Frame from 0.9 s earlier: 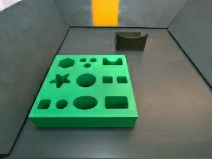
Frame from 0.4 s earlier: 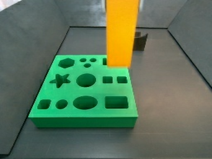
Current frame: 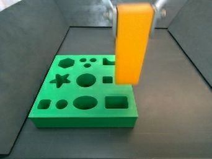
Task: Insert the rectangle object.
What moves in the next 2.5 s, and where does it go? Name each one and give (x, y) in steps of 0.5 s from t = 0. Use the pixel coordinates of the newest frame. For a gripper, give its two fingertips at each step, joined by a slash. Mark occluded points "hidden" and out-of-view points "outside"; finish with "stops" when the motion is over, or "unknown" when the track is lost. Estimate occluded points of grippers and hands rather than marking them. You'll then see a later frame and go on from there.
orange rectangular block: (131, 42) (127, 61) (123, 72) (124, 72) (123, 72) (122, 72)
robot gripper: (115, 38)/(151, 37) (110, 57)/(146, 56) (105, 70)/(141, 69) (106, 70)/(143, 69) (105, 70)/(142, 69) (104, 70)/(141, 69)

